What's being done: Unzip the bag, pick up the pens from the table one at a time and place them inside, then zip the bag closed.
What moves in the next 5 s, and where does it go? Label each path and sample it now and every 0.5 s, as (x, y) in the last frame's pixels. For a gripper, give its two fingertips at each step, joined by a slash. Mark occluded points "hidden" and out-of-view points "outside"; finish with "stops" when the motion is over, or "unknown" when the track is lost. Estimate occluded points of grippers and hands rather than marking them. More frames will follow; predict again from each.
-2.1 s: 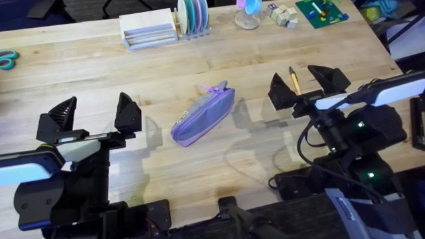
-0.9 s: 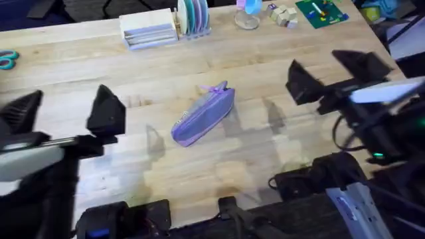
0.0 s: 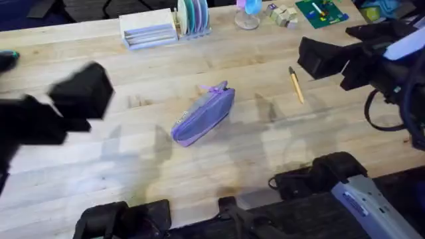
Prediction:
robot's left gripper: (14, 53)/(88, 58) (102, 82)/(148, 107) (130, 104)/(164, 133) (157, 113)/(180, 144) (169, 110)/(188, 135) (173, 112)/(190, 133) (176, 111)/(193, 131) (179, 109)/(195, 130) (180, 115)/(194, 133) (187, 123)/(187, 123) (187, 123)/(187, 123)
robot's right gripper: (307, 35)/(349, 27) (307, 35)/(349, 27) (307, 35)/(349, 27) (307, 35)/(349, 27) (307, 35)/(349, 27) (307, 35)/(349, 27) (307, 35)/(349, 27) (307, 35)/(349, 27) (307, 35)/(349, 27) (309, 28)/(353, 20) (274, 43)/(305, 32)

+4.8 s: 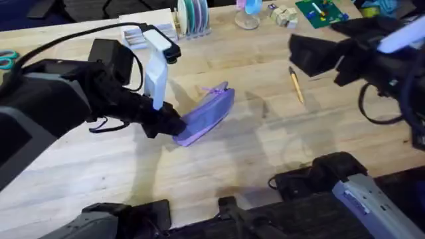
robot's right gripper: (295, 32)/(333, 22) (249, 52)/(273, 40) (206, 92)/(223, 74) (202, 96)/(218, 82) (212, 95)/(213, 94) (214, 90)/(214, 90) (210, 94)/(210, 94) (200, 107)/(200, 107) (183, 114)/(183, 114) (176, 116)/(177, 115) (186, 118)/(202, 93)

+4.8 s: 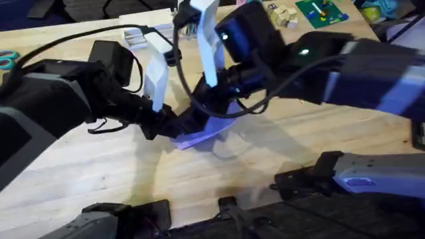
robot's left gripper: (185, 125)/(185, 125) (181, 117)/(191, 131) (178, 119)/(194, 140) (172, 100)/(190, 122) (164, 87)/(182, 124) (159, 84)/(179, 127) stops
robot's right gripper: (175, 119)/(191, 94) (212, 117)/(227, 87) (219, 110)/(229, 71) (231, 105)/(225, 61) (232, 99)/(226, 67) (220, 97)/(220, 96) (217, 110)/(217, 110) (211, 119)/(208, 112) (215, 130)/(204, 101) (222, 110)/(216, 74) (273, 55)/(296, 25)

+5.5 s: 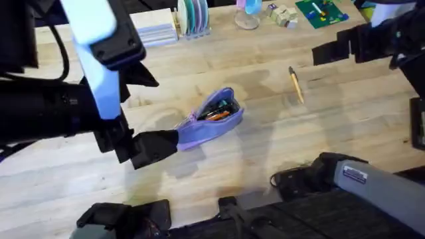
tan pen with black tip: (296, 85) (296, 85) (296, 85) (296, 85) (296, 85) (294, 84) (283, 67) (272, 42) hidden hidden hidden
robot's left gripper: (159, 84)/(179, 127) (159, 84)/(179, 127) (159, 84)/(179, 127) (159, 84)/(179, 127) (159, 84)/(179, 127) (159, 84)/(179, 127) (159, 84)/(179, 127) (159, 84)/(179, 127) (159, 84)/(179, 127) (159, 85)/(179, 128) (154, 97)/(171, 140)
robot's right gripper: (317, 57)/(352, 49) (311, 56)/(345, 51) (297, 67)/(325, 65) (282, 81)/(306, 78) (283, 81)/(306, 80) (296, 82)/(297, 82) (283, 61)/(283, 61) (255, 43)/(255, 43) (238, 94)/(238, 94) (236, 107)/(236, 107) (220, 114)/(220, 114)

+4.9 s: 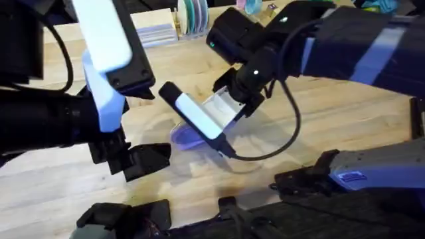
robot's left gripper: (155, 97)/(172, 140) (153, 97)/(169, 140) (152, 96)/(169, 140) (151, 95)/(168, 138) (117, 96)/(140, 136) (115, 103)/(128, 139) (121, 107)/(130, 139) (121, 108)/(130, 140) (122, 109)/(131, 141) (122, 109)/(131, 141) (130, 96)/(140, 129)
robot's right gripper: (223, 112)/(223, 112) (207, 122)/(205, 119) (214, 133)/(195, 106) (200, 119)/(199, 83) (178, 103)/(203, 82) (167, 111)/(193, 92) (164, 126)/(189, 107) (171, 137)/(190, 122) (178, 133)/(180, 132) (176, 129)/(176, 129) (176, 107)/(176, 107)

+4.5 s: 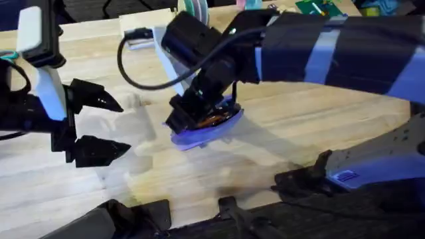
robot's left gripper: (122, 109)/(131, 141) (130, 96)/(140, 129) (156, 96)/(160, 129) (178, 98)/(179, 126) (182, 113)/(182, 114) (183, 111)/(183, 111) (182, 115)/(182, 115) (182, 111)/(182, 119) (181, 101)/(181, 128) (142, 84)/(152, 116) (130, 85)/(142, 117)
robot's right gripper: (176, 129)/(176, 129) (176, 107)/(176, 107) (174, 104)/(174, 104) (174, 104)/(174, 104) (175, 103)/(175, 103) (208, 84)/(208, 84) (221, 69)/(234, 70) (197, 72)/(224, 69) (180, 85)/(211, 76) (176, 88)/(209, 81) (163, 112)/(196, 103)

